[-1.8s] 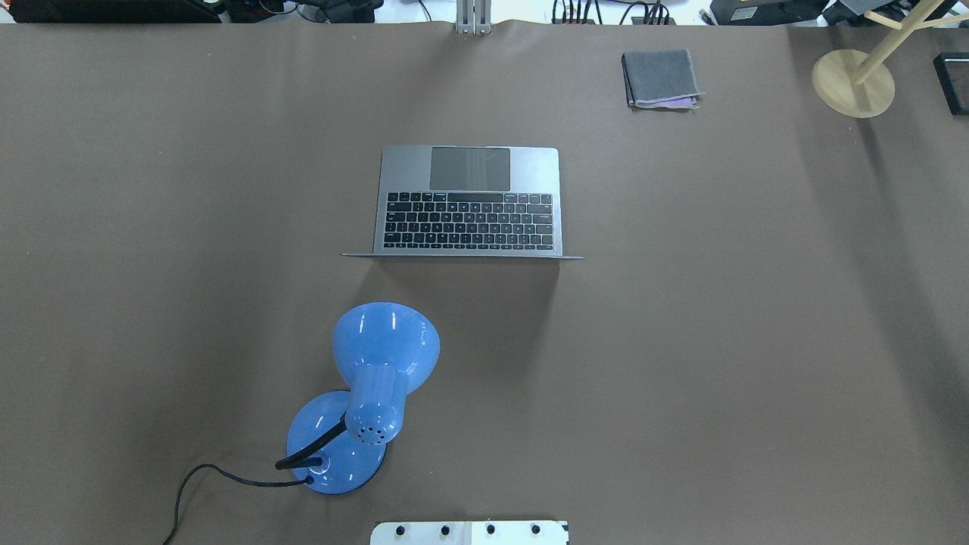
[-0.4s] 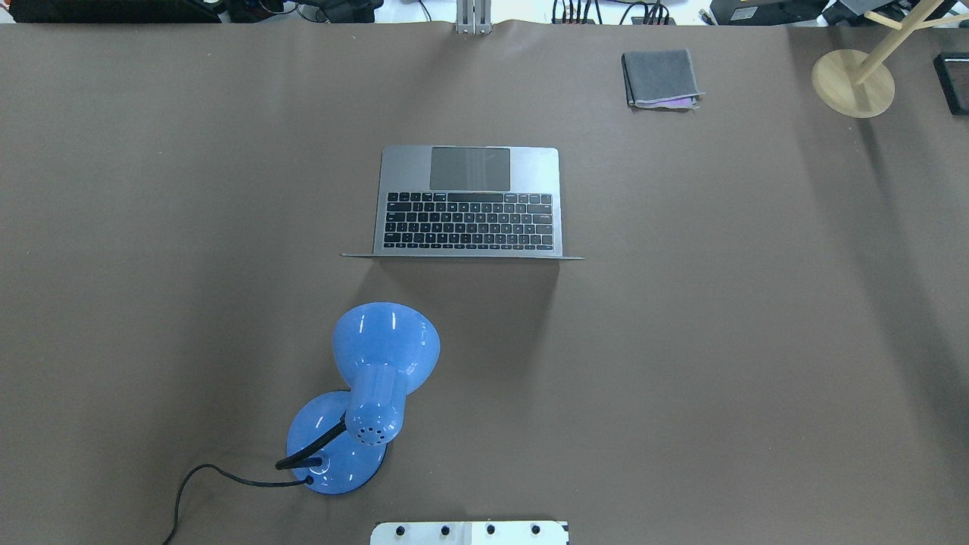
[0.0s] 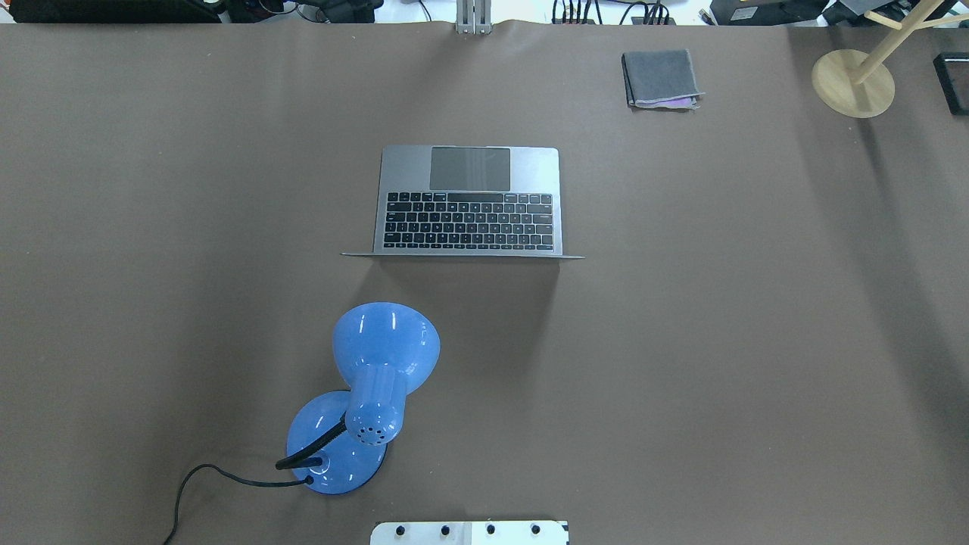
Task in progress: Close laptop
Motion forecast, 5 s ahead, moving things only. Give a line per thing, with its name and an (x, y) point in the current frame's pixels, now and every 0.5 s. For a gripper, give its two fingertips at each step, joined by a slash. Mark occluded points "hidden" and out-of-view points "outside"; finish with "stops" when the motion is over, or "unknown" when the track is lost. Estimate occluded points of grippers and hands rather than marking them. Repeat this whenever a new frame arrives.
robot's left gripper: outside outside outside/(1, 220) (120, 252)/(142, 245) (250, 281)/(250, 281) (315, 290)/(315, 290) (342, 283)/(342, 283) (354, 277)/(354, 277) (363, 263)/(363, 263) (367, 236)/(367, 236) (372, 186)/(372, 186)
robot's right gripper: outside outside (901, 229)/(944, 227) (775, 270)/(783, 271) (658, 309)/(658, 309) (590, 319)/(590, 319) (560, 299)/(560, 299) (552, 279)/(552, 279) (555, 261)/(555, 261) (551, 228)/(551, 228) (556, 174)/(556, 174)

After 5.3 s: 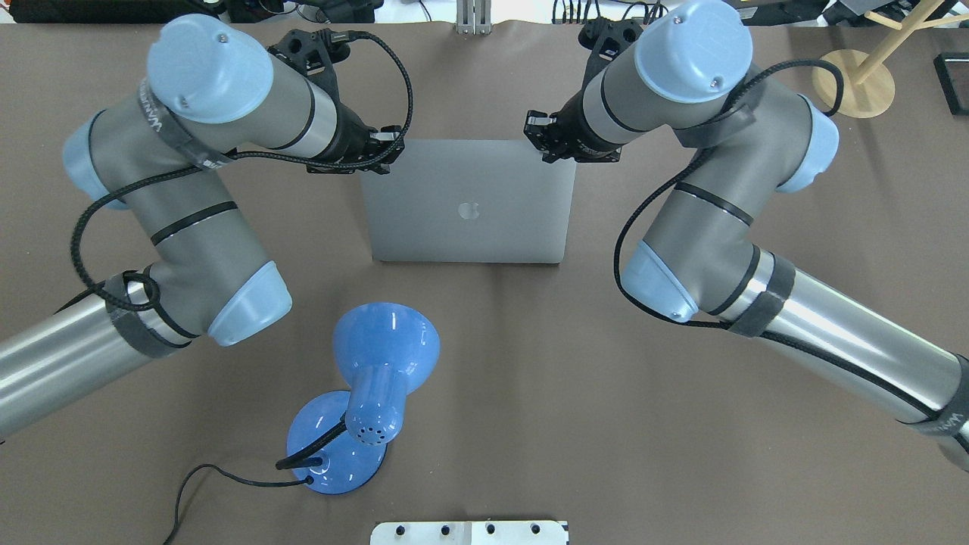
robot's left gripper: (385, 166)/(385, 166) (400, 147)/(400, 147) (400, 146)/(400, 146) (399, 155)/(399, 155) (405, 144)/(405, 144) (331, 128)/(331, 128) (42, 135)/(75, 139) outside outside outside outside
robot's right gripper: (547, 156)/(547, 156) (533, 142)/(533, 142) (538, 142)/(538, 142) (537, 164)/(537, 164) (535, 146)/(535, 146) (671, 115)/(671, 115) (901, 177)/(909, 179) outside outside outside outside

